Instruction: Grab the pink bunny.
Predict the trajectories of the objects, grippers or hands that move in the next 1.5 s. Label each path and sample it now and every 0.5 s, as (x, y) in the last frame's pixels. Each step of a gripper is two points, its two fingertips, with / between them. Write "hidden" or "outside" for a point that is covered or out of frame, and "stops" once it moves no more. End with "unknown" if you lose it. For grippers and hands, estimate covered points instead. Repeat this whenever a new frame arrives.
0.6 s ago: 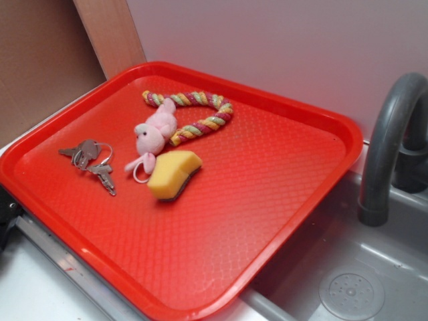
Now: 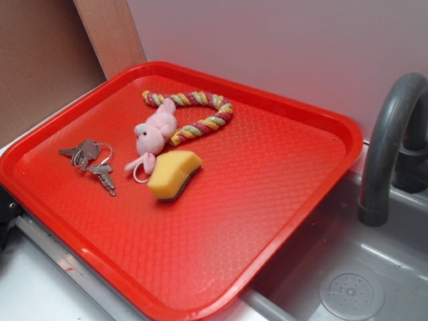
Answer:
pink plush bunny: (153, 136) (154, 135) (157, 133) (161, 130)
multicolored twisted rope: (193, 115) (194, 114) (198, 112) (203, 109)
robot's right gripper: outside (64, 67)/(106, 78) (122, 131)/(162, 135) (167, 154)/(203, 157)

